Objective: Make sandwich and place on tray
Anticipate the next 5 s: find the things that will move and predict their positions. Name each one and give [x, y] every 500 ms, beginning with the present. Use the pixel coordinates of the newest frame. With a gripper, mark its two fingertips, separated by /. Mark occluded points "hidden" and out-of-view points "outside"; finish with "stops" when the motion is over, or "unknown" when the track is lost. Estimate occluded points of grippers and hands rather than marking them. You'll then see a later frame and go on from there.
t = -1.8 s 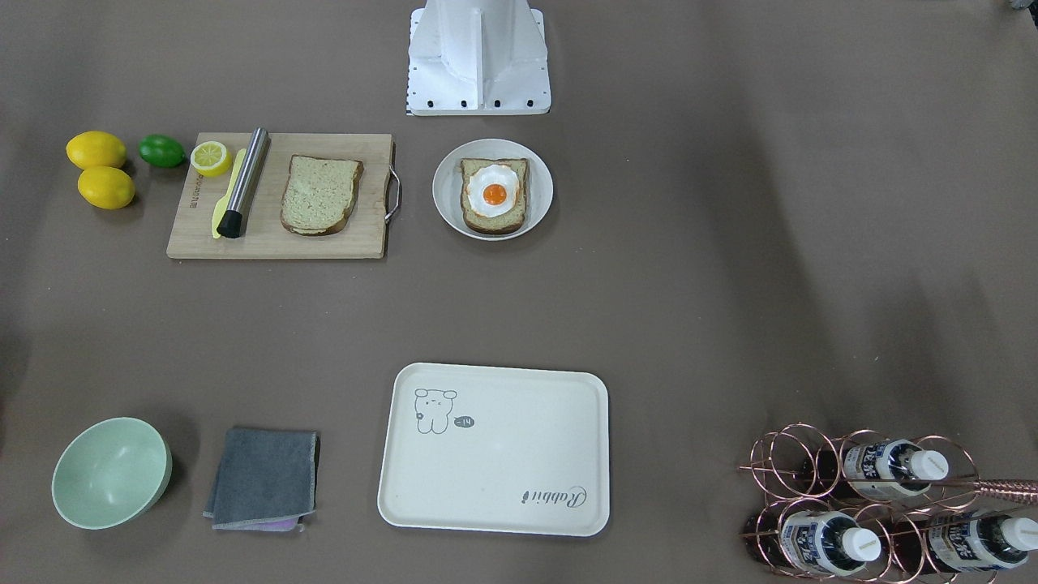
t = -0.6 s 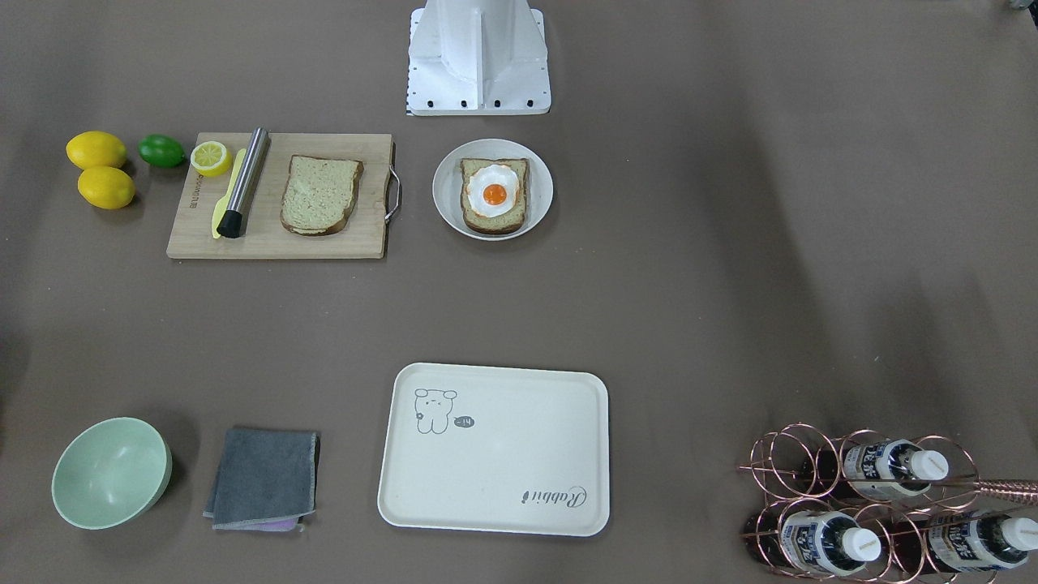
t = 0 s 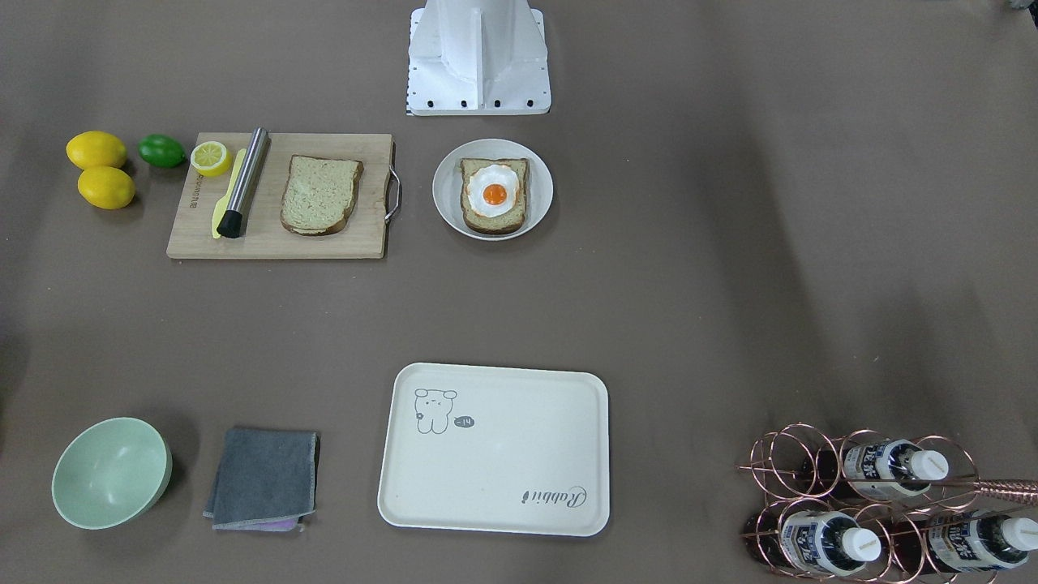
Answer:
robot's left gripper: outside outside outside outside outside outside outside [978, 309]/[910, 295] [828, 302]/[766, 278] [738, 283]/[682, 260] [699, 275]/[644, 252]
robot's right gripper: outside outside outside outside outside outside outside outside outside [116, 260]/[55, 268] [246, 239]/[191, 237]

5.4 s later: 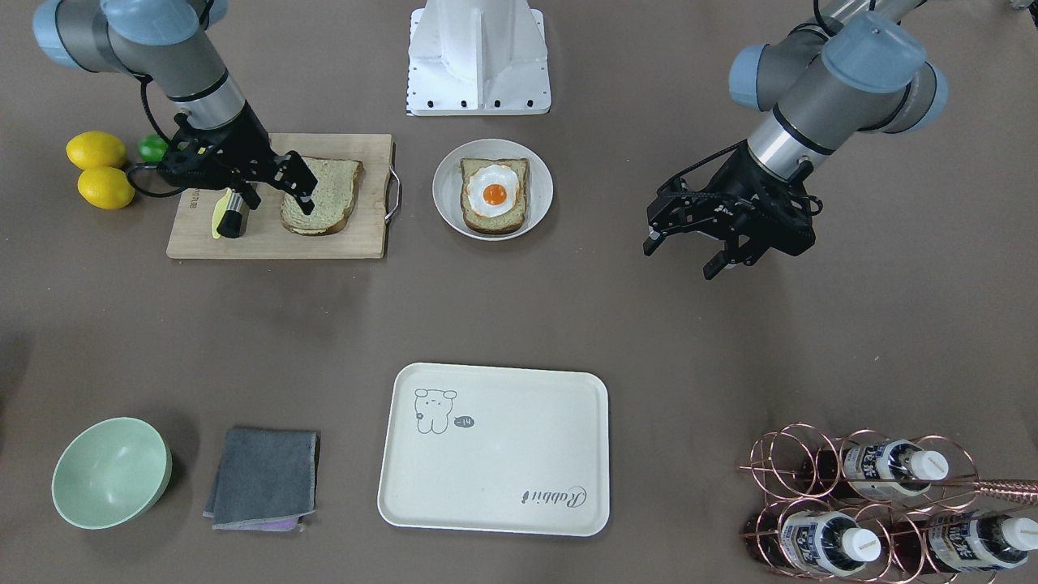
plain bread slice: [321, 195] [321, 195] [321, 195] [321, 195] [321, 195] [321, 195] [321, 195] [320, 197] [318, 202] [330, 203] [377, 192]
robot's right gripper: [306, 213]/[256, 208] [321, 179]/[273, 175] [317, 174]/[273, 171] [310, 176]/[271, 174] [305, 178]/[270, 176] [307, 174]/[278, 173] [311, 172]/[282, 171] [301, 173]/[293, 173] [296, 173]/[293, 173] [303, 172]/[301, 172] [346, 167]/[345, 167]

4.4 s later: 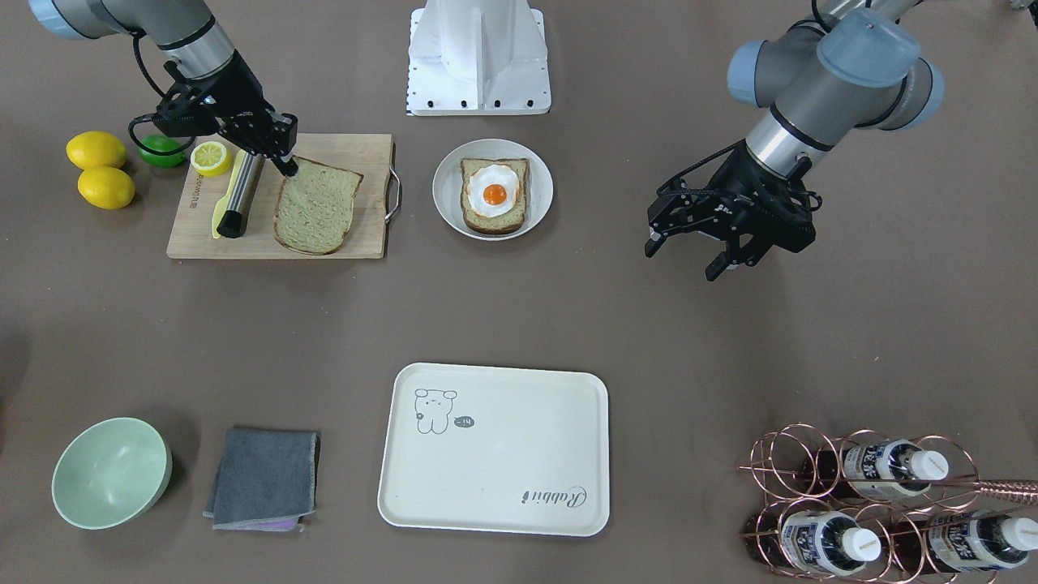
plain bread slice: [316, 206] [363, 195] [409, 184] [456, 174] [474, 175] [493, 177] stops
robot's right gripper: [294, 174]/[292, 174] [330, 169]/[329, 169] [391, 156]/[389, 156] [450, 136]/[448, 137] [471, 137]/[470, 138] [468, 150]/[466, 151] [465, 158]/[463, 159] [470, 160]/[445, 168] [420, 193]/[365, 201] [223, 262]/[149, 265] outside

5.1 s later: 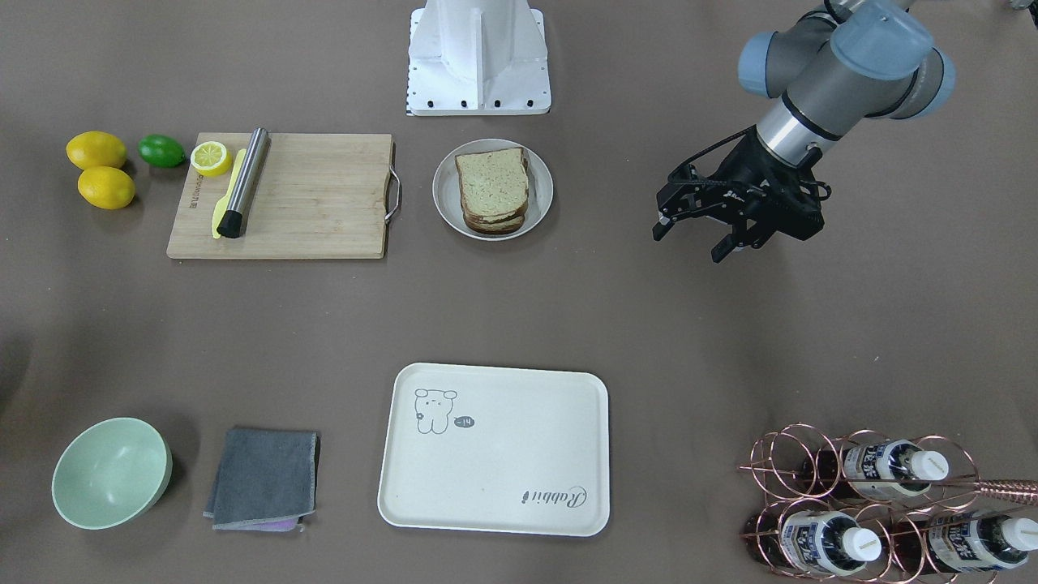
plain bread slice: [493, 185] [493, 185] [493, 185] [493, 185] [493, 185] [493, 185] [493, 185] [487, 178] [484, 181] [484, 208] [486, 251]
round white plate: [493, 190] [493, 190] [493, 190] [493, 190] [493, 190] [493, 190] [493, 190] [489, 184] [487, 187] [488, 214] [490, 256]
bread slice with fried egg: [495, 195] [495, 195] [495, 195] [495, 195] [495, 195] [495, 195] [495, 195] [489, 191] [487, 194] [488, 220] [492, 263]
robot's left gripper: [708, 261]/[654, 240] [692, 249]/[640, 233] [619, 217]/[571, 203] [567, 196]/[535, 187] [555, 189]/[533, 183] [552, 189]/[534, 184] [546, 192]/[535, 190] [541, 194]/[539, 194] [539, 196]/[537, 195] [550, 215]/[549, 215] [556, 286]/[554, 286]

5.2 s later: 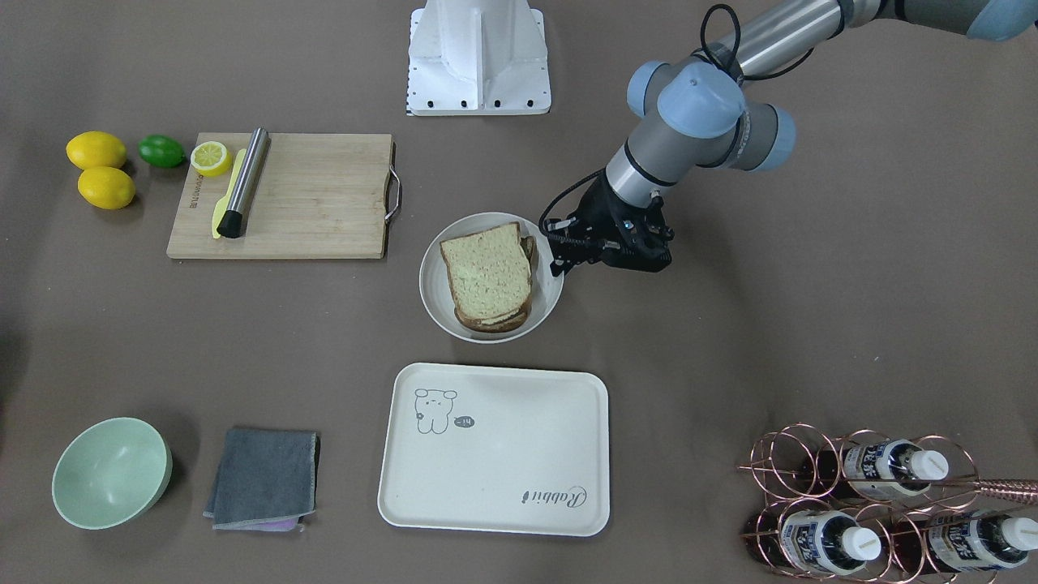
plain bread slice: [487, 273] [501, 393] [490, 443] [477, 454] [469, 451] stops
round white plate: [491, 277] [510, 392] [500, 442] [489, 455] stops
bread slice with fried egg: [493, 284] [509, 396] [500, 443] [489, 455] stops
robot's left gripper: [571, 330]/[569, 330] [586, 397]/[583, 397] [569, 438]/[567, 439] [554, 440]/[552, 440] [579, 435]/[537, 438] [674, 400]/[615, 397] [808, 313]/[750, 299] [1015, 278]/[948, 260] outside outside outside

